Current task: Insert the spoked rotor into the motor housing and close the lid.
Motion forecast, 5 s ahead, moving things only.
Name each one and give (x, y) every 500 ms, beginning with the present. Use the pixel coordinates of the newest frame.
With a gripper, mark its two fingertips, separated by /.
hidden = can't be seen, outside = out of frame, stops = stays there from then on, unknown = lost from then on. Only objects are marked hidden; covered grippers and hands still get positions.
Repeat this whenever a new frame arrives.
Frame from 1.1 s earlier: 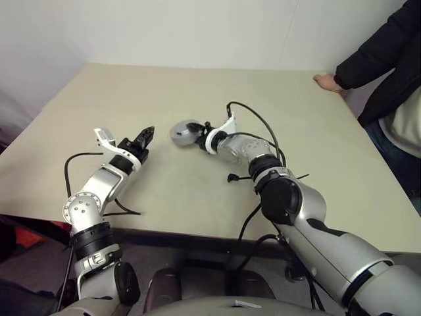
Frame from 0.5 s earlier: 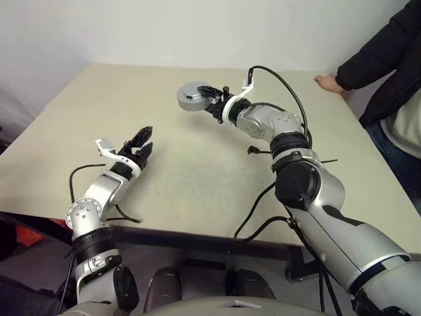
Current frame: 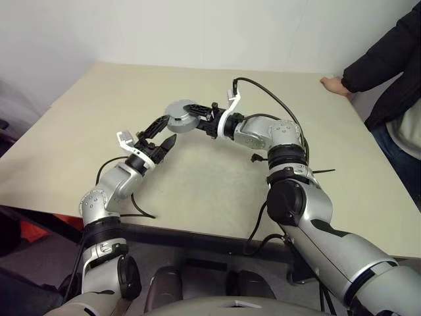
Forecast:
round gray motor housing with lid: (182, 116) (182, 117) (181, 118) (181, 117) (178, 118) (162, 129) (138, 149) (138, 151) (140, 154) stops
left gripper: (168, 116)/(176, 134) (171, 111)/(178, 132) (175, 107)/(181, 129) (175, 111)/(179, 128) (172, 112)/(176, 129) (157, 123)/(160, 139) (132, 140)/(136, 156) (134, 152)/(136, 173) (145, 179)/(146, 198) (159, 164)/(175, 175) (169, 155)/(187, 167)
right gripper: (184, 107)/(185, 123) (183, 108)/(185, 124) (182, 109)/(185, 125) (181, 108)/(184, 124) (183, 104)/(188, 122) (193, 97)/(204, 116) (197, 102)/(208, 120) (197, 106)/(208, 124) (205, 114)/(214, 131) (246, 139)/(238, 156) (251, 149)/(242, 168)

